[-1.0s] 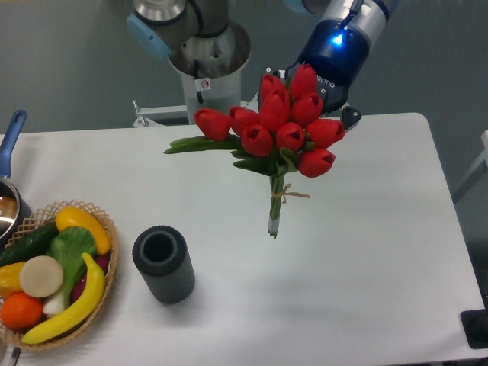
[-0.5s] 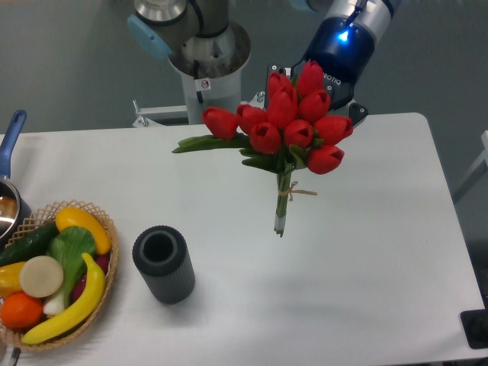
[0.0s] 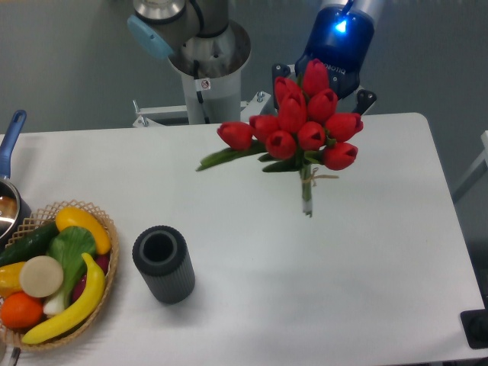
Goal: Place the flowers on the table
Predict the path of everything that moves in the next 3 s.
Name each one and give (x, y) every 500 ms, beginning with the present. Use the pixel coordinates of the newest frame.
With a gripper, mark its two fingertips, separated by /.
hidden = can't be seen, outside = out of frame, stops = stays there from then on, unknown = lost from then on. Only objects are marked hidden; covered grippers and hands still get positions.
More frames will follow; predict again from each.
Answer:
red tulip bouquet: (297, 133) (315, 144) (302, 181) (295, 206) (289, 220) (284, 237) (284, 239)
gripper: (314, 156)/(286, 147) (337, 157)/(311, 154) (323, 186)/(301, 182) (316, 200)/(298, 195) (306, 214)/(291, 207) (300, 225)/(283, 216) (320, 228)/(282, 212)

